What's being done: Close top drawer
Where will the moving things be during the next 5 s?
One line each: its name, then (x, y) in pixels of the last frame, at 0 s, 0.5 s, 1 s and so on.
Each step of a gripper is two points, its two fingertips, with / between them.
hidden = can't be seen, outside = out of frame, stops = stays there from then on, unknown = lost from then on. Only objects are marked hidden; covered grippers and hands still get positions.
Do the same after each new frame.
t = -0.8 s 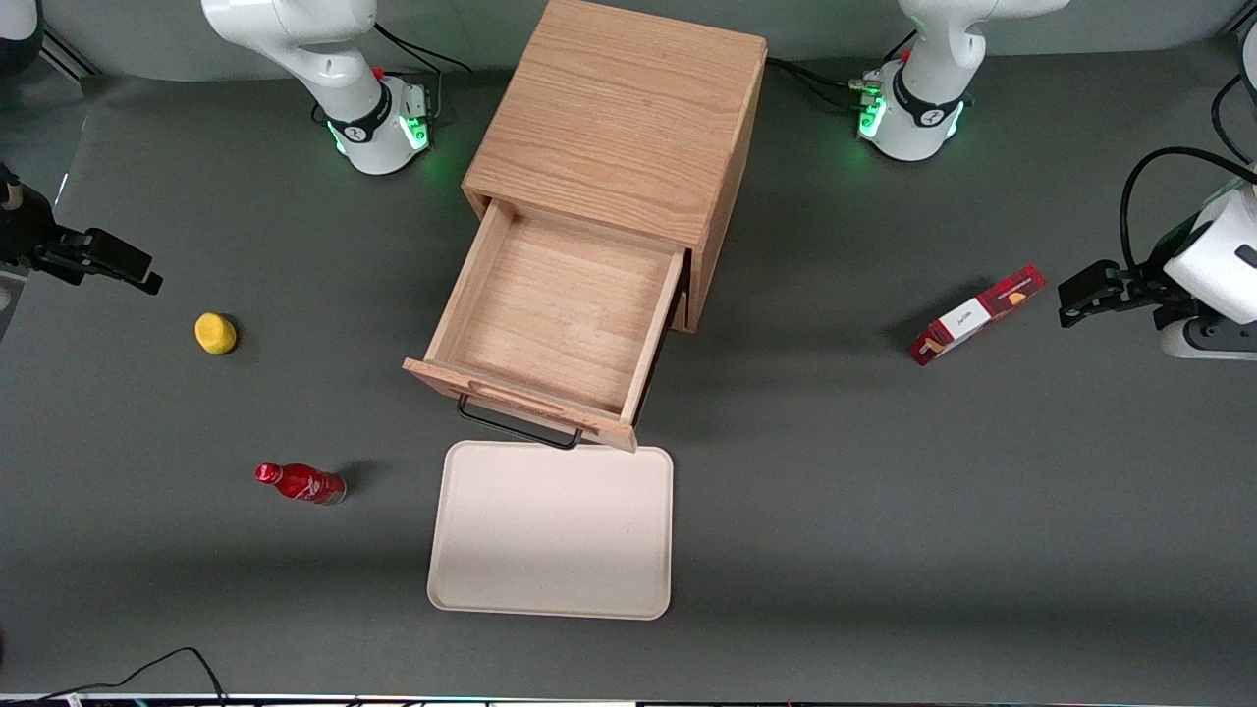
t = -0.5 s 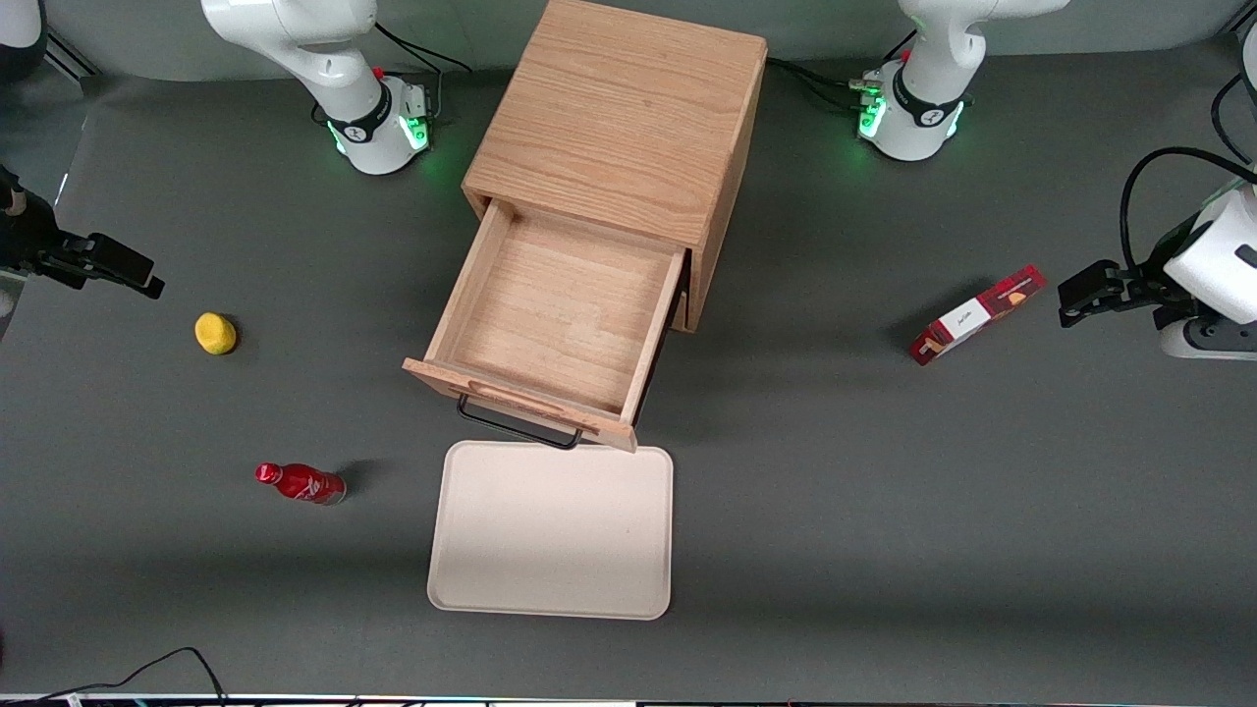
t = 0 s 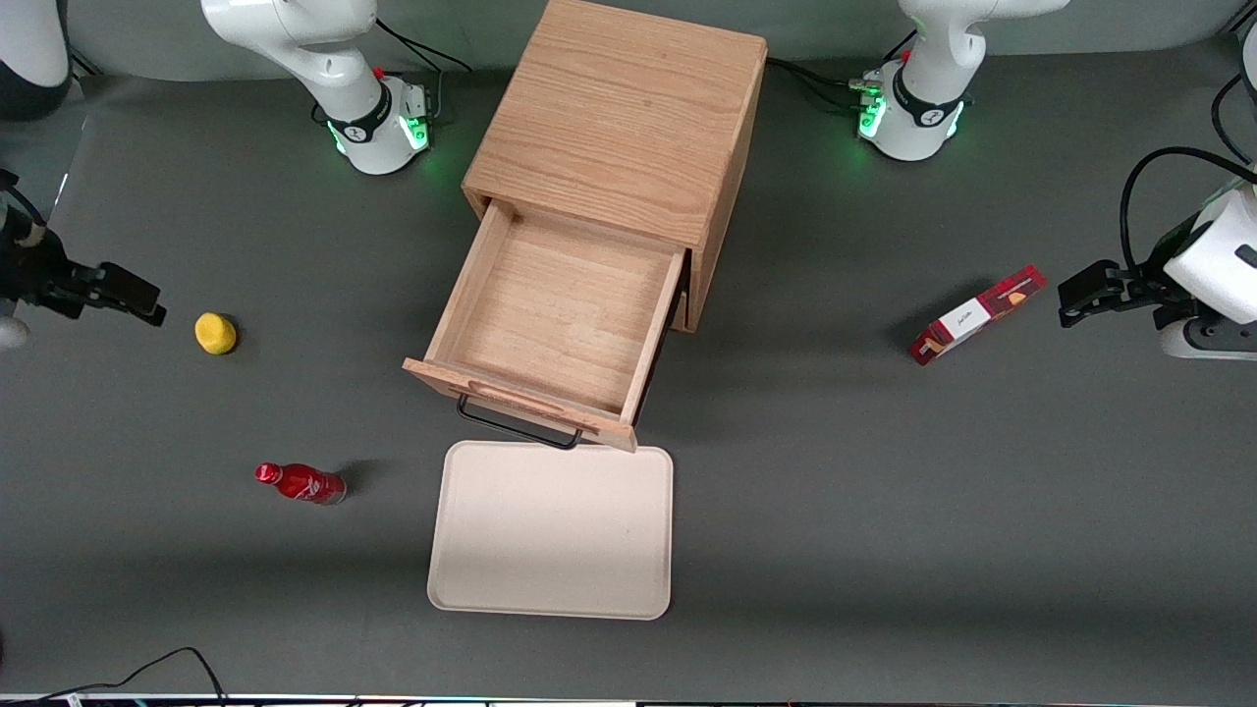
wooden top drawer: (554, 326) (554, 326) (554, 326) (554, 326) (554, 326) (554, 326) (554, 326) (556, 321) (558, 315) (564, 303) (573, 281)
gripper: (85, 313)/(160, 320) (136, 410)/(216, 397) (265, 464)/(328, 422) (383, 480)/(428, 426) (423, 482)/(462, 427) (447, 476)/(482, 421) (461, 469)/(494, 414) (472, 465)/(504, 411) (480, 460)/(510, 407) (487, 452)/(517, 399) (500, 430)/(530, 376)

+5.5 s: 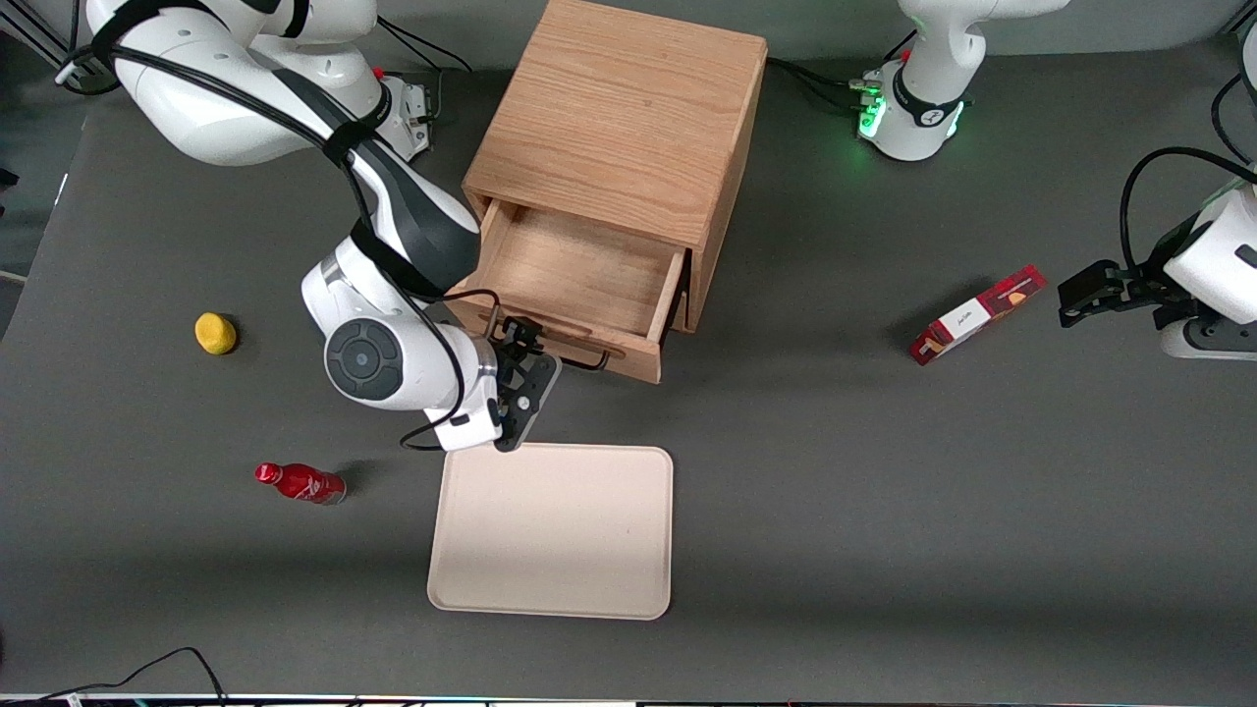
wooden top drawer: (581, 257) (590, 233) (596, 213) (603, 193) (608, 179) stops
gripper: (507, 400)/(536, 346) (521, 375)/(551, 322) (526, 352)/(556, 301) (534, 331)/(564, 280) (547, 307)/(577, 256) (547, 306)/(578, 255) (546, 302)/(577, 250) (541, 288)/(574, 234) (413, 315)/(465, 270) (146, 330)/(218, 315) (71, 331)/(147, 329)

